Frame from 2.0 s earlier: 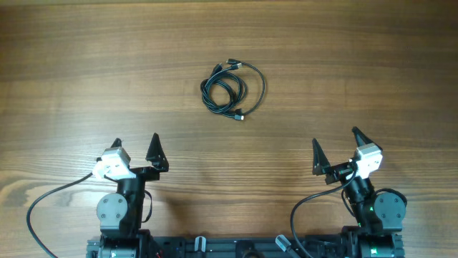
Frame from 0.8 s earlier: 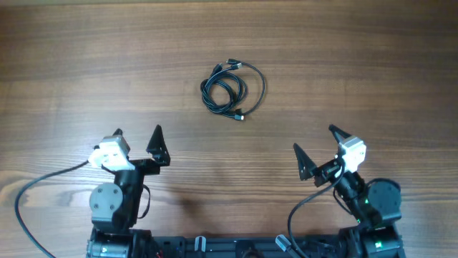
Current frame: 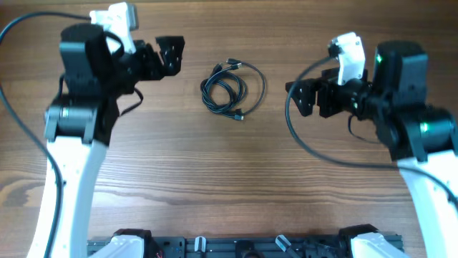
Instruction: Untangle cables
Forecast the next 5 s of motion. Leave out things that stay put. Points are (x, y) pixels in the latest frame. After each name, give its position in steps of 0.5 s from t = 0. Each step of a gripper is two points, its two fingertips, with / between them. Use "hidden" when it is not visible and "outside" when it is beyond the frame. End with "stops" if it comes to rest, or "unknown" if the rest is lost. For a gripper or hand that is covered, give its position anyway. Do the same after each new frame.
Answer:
tangled black cables: (230, 90) (230, 90) (230, 90) (230, 91) (223, 73) (225, 74) (225, 71) (225, 67) (233, 78) (211, 78) (200, 93)
robot's left gripper: (146, 44)/(182, 41) (189, 76)/(209, 70) (198, 92)/(207, 88) (203, 93)/(203, 92) (204, 69)/(204, 69) (219, 73)/(219, 72) (224, 73)/(224, 73) (225, 70)/(225, 70) (230, 76)/(230, 76) (188, 103)/(207, 98) (185, 102)/(200, 90)
robot's right gripper: (288, 86)/(321, 74) (277, 75)/(303, 74) (278, 78)/(304, 79) (280, 79)/(306, 80) (245, 77)/(265, 79) (217, 80)/(234, 90) (229, 75)/(238, 80) (229, 68)/(237, 73) (241, 88)/(241, 88) (244, 90)/(255, 90) (250, 89)/(262, 89)

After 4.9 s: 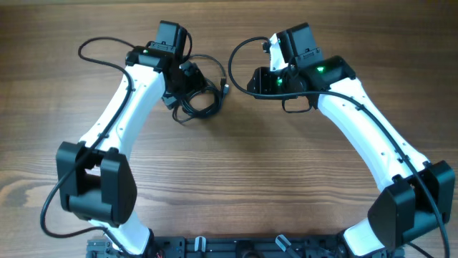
tangled black cables: (200, 93) (200, 93) (200, 93) (200, 93) (201, 93) (205, 92) (222, 79) (239, 71) (246, 67) (247, 67) (242, 89)
robot's left gripper: (182, 99)/(202, 86) (188, 96)/(205, 85) (191, 82)/(219, 92) (117, 81)/(137, 56) (114, 90)/(134, 61) (118, 90)/(139, 62) (160, 82)/(181, 62) (214, 71)/(230, 67) (243, 59)/(253, 54) (240, 71)/(240, 71) (215, 95)/(215, 95)
robot's right gripper: (249, 87)/(260, 88) (251, 91)/(263, 91) (244, 91)/(256, 90) (181, 95)/(193, 89) (176, 96)/(189, 89) (185, 107)/(189, 105) (225, 68)/(227, 69) (223, 70)/(223, 72) (227, 66)/(227, 68) (232, 65)/(233, 67) (276, 78)/(286, 79)

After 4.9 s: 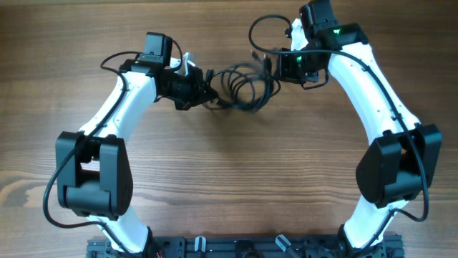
tangled black cables: (246, 87) (224, 99) (202, 111) (202, 111) (202, 111) (212, 102) (222, 92) (228, 90) (230, 94) (216, 110) (231, 100)
robot's left gripper: (217, 95)/(217, 95) (215, 94)/(215, 94) (187, 128)/(210, 107) (181, 116)/(196, 106) (193, 115)/(193, 115) (207, 91)/(207, 91) (214, 84)/(214, 84) (197, 94)/(197, 93) (203, 84)/(203, 84) (202, 92)/(202, 92) (225, 81)/(225, 81)
robot's right gripper: (276, 76)/(279, 76) (242, 83)/(259, 82) (223, 85)/(237, 87) (224, 86)/(239, 87) (218, 89)/(233, 90) (209, 91)/(219, 93) (207, 75)/(212, 77) (228, 65)/(229, 65) (288, 78)/(288, 79) (250, 105)/(261, 106) (231, 87)/(249, 86)

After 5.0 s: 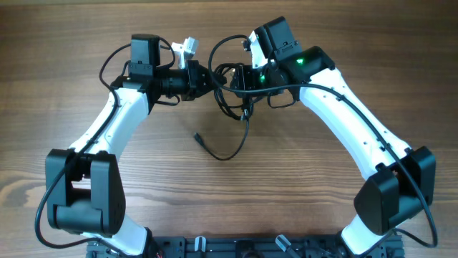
tangled black cables: (231, 100) (225, 90) (208, 113) (213, 110) (208, 126) (204, 137) (203, 136) (200, 134) (198, 132) (190, 133) (201, 109)
robot's left gripper: (225, 81)/(225, 81) (215, 68)/(215, 68) (194, 88)/(194, 88) (188, 101)/(189, 100) (190, 122)/(197, 117) (179, 126)/(191, 116) (193, 109)/(206, 102) (203, 120)/(203, 120) (199, 116)/(199, 116) (188, 110)/(188, 110) (181, 105)/(181, 105)
robot's right gripper: (231, 87)/(249, 86) (243, 86)/(245, 87) (260, 86)/(260, 86) (223, 106)/(236, 105) (224, 98)/(238, 97) (205, 123)/(217, 124) (238, 100)/(249, 103) (213, 109)/(226, 108) (202, 111)/(212, 107) (196, 114)/(197, 114) (250, 88)/(251, 88)

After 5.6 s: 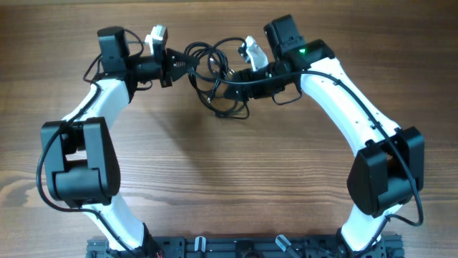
tangled black cables: (216, 79) (221, 79) (225, 79) (230, 85) (234, 90) (230, 86) (217, 75) (217, 76) (216, 93) (212, 92) (211, 91)
robot's left gripper: (199, 62)/(199, 62) (214, 58)/(214, 58) (221, 61)/(221, 61) (223, 62)/(223, 62) (223, 85)/(223, 85) (221, 66)/(221, 66) (225, 58)/(225, 56) (224, 59)/(224, 57) (213, 115)/(224, 105) (193, 70)/(208, 69) (183, 73)/(201, 73)
robot's right gripper: (225, 95)/(239, 92) (244, 62)/(261, 58) (231, 78)/(239, 79) (265, 60)/(265, 60) (279, 66)/(280, 66) (231, 85)/(245, 84) (219, 87)/(232, 79) (224, 72)/(239, 63) (245, 67)/(263, 63) (244, 69)/(263, 65) (245, 73)/(263, 70)

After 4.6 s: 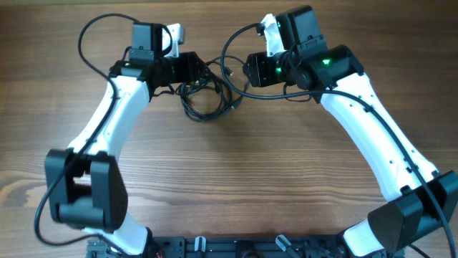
tangled black cables: (211, 91) (211, 91) (214, 89) (219, 76) (224, 63) (232, 63) (249, 66) (269, 77) (266, 70) (258, 74) (258, 80)
robot's left gripper: (188, 67)/(204, 65) (177, 77)/(195, 76) (183, 82)/(194, 83) (194, 56)/(194, 56) (200, 48)/(200, 48) (215, 55)/(215, 55) (201, 46)/(202, 46) (140, 59)/(140, 59) (214, 64)/(223, 61) (254, 61)/(257, 60) (239, 71)/(240, 71)
robot's right gripper: (245, 69)/(263, 65) (245, 74)/(263, 71) (244, 73)/(263, 69) (233, 68)/(249, 62) (239, 58)/(255, 55) (221, 56)/(232, 57) (248, 71)/(249, 71) (324, 56)/(324, 56) (280, 57)/(280, 57) (269, 56)/(269, 56) (291, 76)/(292, 76)

